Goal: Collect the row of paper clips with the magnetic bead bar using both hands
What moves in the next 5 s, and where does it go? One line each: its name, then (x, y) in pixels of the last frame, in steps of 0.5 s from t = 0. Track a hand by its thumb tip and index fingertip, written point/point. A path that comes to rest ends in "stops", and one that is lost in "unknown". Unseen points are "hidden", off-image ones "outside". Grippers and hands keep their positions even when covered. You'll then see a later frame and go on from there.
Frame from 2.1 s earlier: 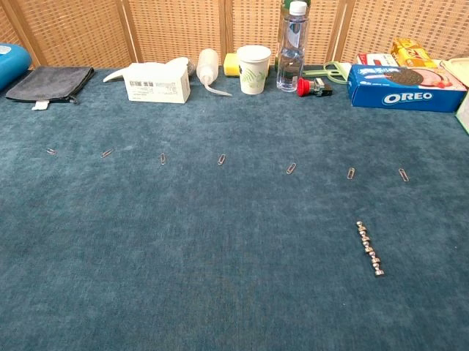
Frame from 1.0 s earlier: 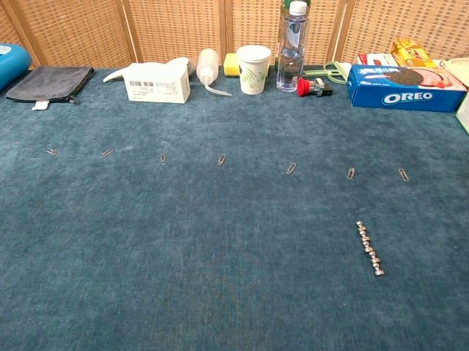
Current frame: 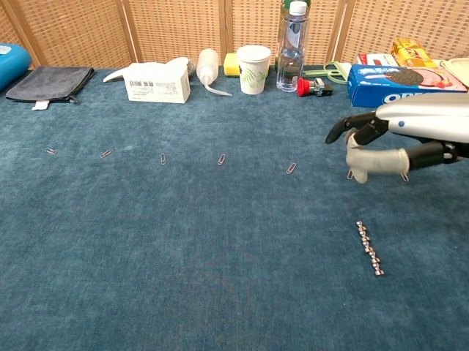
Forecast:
magnetic bead bar: (370, 249) (370, 249) (370, 249) (370, 249) (370, 249) (371, 250) (372, 250) (372, 249) (377, 254) (375, 258) (375, 258)
right robot hand: (348, 158)/(362, 181) (343, 182)/(361, 197) (335, 208)/(353, 217) (338, 218)/(356, 225) (350, 222)/(367, 228) (360, 219)/(376, 225) (363, 219)/(378, 225) (366, 230)/(381, 235) (384, 236)/(398, 241) (391, 246)/(403, 249) (393, 226)/(400, 227)

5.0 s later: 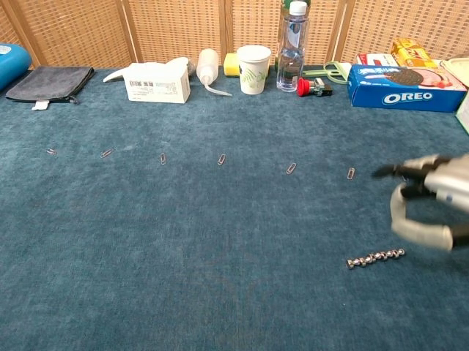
right robot hand: (393, 226)/(400, 227) (443, 124)/(429, 80) outside (453, 195)/(424, 154) (419, 237)/(408, 212) (396, 242)/(395, 224) (389, 245)/(371, 223) (395, 245)/(367, 226) (395, 250)/(381, 241) (393, 252)/(383, 245) (392, 254)/(383, 247)

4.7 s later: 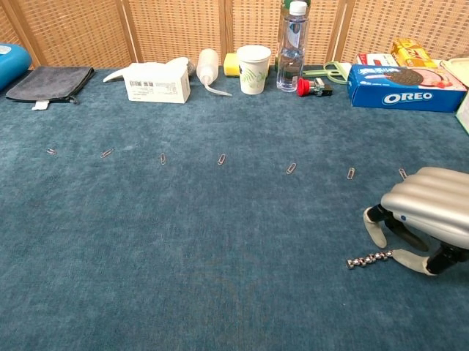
magnetic bead bar: (375, 258) (374, 258) (372, 257) (373, 258) (378, 257) (389, 237) (399, 191) (401, 154) (402, 146) (407, 150) (408, 154)
right robot hand: (393, 253)/(383, 246) (392, 255)/(383, 248) (390, 257)/(380, 249) (390, 257)/(381, 250) (395, 254)/(387, 247) (402, 230)/(395, 224) (409, 183)/(402, 177) (409, 146)/(404, 141) (408, 138)/(404, 133) (411, 142)/(407, 138) (412, 145)/(408, 141)

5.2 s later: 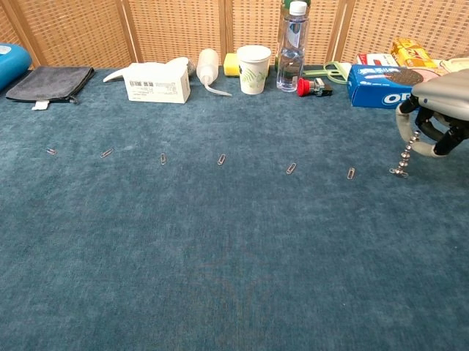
magnetic bead bar: (407, 153) (372, 138) (352, 147) (349, 154) (354, 154) (336, 143) (302, 140) (288, 143) (289, 151) (279, 142) (253, 132)
metal paper clip: (399, 173) (362, 160) (344, 168) (342, 175) (344, 175) (328, 164) (296, 164) (284, 165) (286, 171) (275, 164) (249, 155)
metal paper clip: (351, 173) (351, 173) (351, 173) (351, 173) (349, 173) (331, 163) (299, 162) (288, 163) (290, 169) (279, 162) (253, 154)
metal paper clip: (291, 168) (291, 168) (291, 168) (291, 168) (291, 168) (291, 168) (291, 168) (291, 168) (292, 168) (281, 161) (255, 153)
right robot hand: (411, 145)/(407, 140) (377, 130)/(372, 126) (355, 139)/(352, 135) (351, 147)/(348, 143) (358, 147)/(355, 143) (340, 134)/(335, 130) (305, 132)/(300, 128) (289, 135)/(285, 131) (291, 143)/(287, 139) (280, 134)/(277, 130) (254, 123)/(250, 120)

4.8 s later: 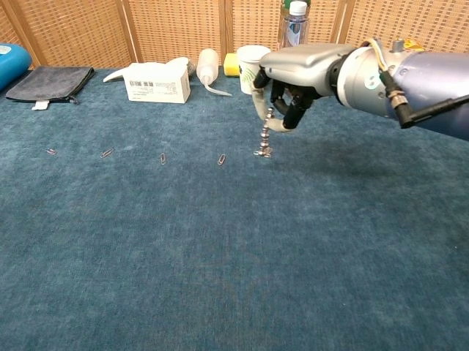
magnetic bead bar: (266, 132) (226, 133) (215, 140) (213, 144) (215, 146) (204, 149) (182, 157) stops
metal paper clip: (262, 154) (224, 156) (214, 162) (213, 165) (216, 166) (213, 165) (204, 156) stops
metal paper clip: (266, 153) (227, 155) (218, 159) (217, 163) (220, 164) (217, 164) (207, 160) stops
metal paper clip: (268, 153) (229, 154) (220, 159) (219, 162) (223, 163) (220, 161) (209, 153) stops
metal paper clip: (221, 159) (221, 159) (221, 159) (221, 159) (222, 159) (218, 160) (206, 156) stops
right robot hand: (267, 123)/(264, 119) (226, 124)/(224, 121) (215, 130)/(213, 127) (213, 135)/(210, 131) (213, 137)/(211, 133) (211, 133)/(203, 123) (221, 122)/(204, 97) (271, 92)/(253, 59) (355, 89)/(333, 54) (421, 101)/(396, 79) outside

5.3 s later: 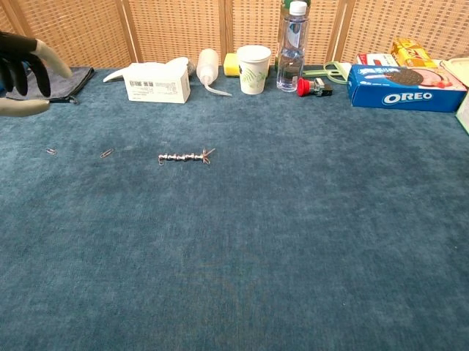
left robot hand: (48, 105)/(70, 76) (96, 116)/(112, 94) (111, 132)/(131, 109) (126, 139)/(144, 123) (146, 148)/(157, 137) (160, 157)/(168, 147) (168, 159)/(175, 150) (169, 161)/(175, 153) (168, 162)/(173, 155) stops

